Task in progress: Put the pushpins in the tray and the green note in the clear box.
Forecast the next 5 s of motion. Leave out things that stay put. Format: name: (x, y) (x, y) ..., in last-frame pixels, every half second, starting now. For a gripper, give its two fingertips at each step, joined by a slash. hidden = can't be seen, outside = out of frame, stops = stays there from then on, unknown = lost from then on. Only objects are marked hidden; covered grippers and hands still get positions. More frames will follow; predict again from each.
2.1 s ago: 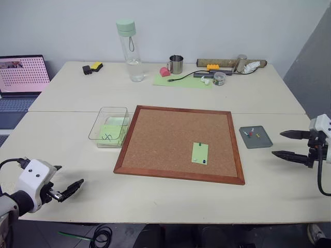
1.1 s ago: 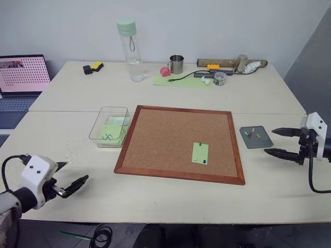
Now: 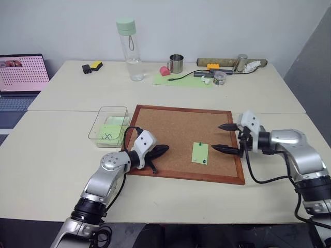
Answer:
green pushpin: (200, 144) (200, 144) (200, 144) (215, 137) (234, 127) (255, 135) (255, 138) stops
right gripper: (218, 127)/(211, 146) (205, 132)/(199, 147) (199, 139)/(197, 144) (213, 134)/(212, 137) (232, 126)/(231, 127) (256, 132)/(254, 135) (254, 131)/(247, 143) (234, 136)/(228, 155) (209, 149)/(206, 166) (204, 156)/(203, 164) (203, 159)/(202, 161)

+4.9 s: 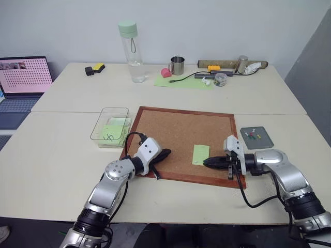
blue pushpin: (205, 163) (215, 151) (245, 141) (256, 138) hidden (256, 138) (256, 138) (256, 138) hidden hidden hidden
white pushpin: (196, 163) (196, 163) (196, 163) (196, 163) (196, 163) (196, 163) (196, 160) (197, 152) (192, 148) (188, 152) (187, 154)
green note: (201, 156) (201, 156) (201, 156) (201, 156) (201, 156) (201, 156) (201, 152) (202, 142) (195, 134) (191, 137) (189, 140)
left gripper: (169, 149)/(171, 151) (169, 150)/(171, 151) (169, 150)/(171, 151) (169, 150)/(171, 151) (170, 150)/(172, 151) (169, 150)/(172, 151) (169, 150)/(172, 151) (169, 149)/(173, 151) (182, 142)/(189, 144) (185, 136)/(199, 138) (190, 138)/(197, 139)
right gripper: (203, 161)/(203, 164) (214, 149)/(213, 152) (247, 139)/(243, 142) (245, 137)/(239, 147) (211, 146)/(207, 162) (197, 154)/(194, 165) (194, 157)/(193, 161) (195, 151)/(194, 154) (190, 146)/(190, 149) (187, 150)/(187, 153) (185, 152)/(185, 156)

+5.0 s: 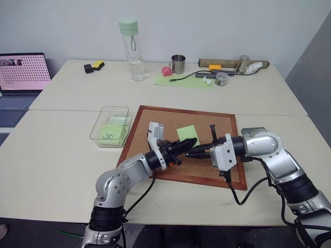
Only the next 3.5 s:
white pushpin: (187, 154) (186, 150) (228, 143) (261, 138) (262, 138) (263, 138) (263, 138) hidden
green note: (189, 140) (179, 142) (178, 143) (177, 145) (152, 126) (116, 113) (115, 124) (116, 126)
left gripper: (190, 138)/(197, 139) (184, 140)/(186, 141) (183, 141)/(185, 141) (182, 143)/(184, 144) (155, 125)/(157, 126) (114, 108)/(119, 108) (99, 110)/(111, 113) (89, 110)/(107, 116)
right gripper: (185, 152)/(185, 156) (184, 148)/(185, 151) (228, 142)/(227, 145) (266, 135)/(260, 139) (249, 118)/(240, 133) (218, 106)/(215, 127) (217, 112)/(215, 133) (224, 116)/(220, 135)

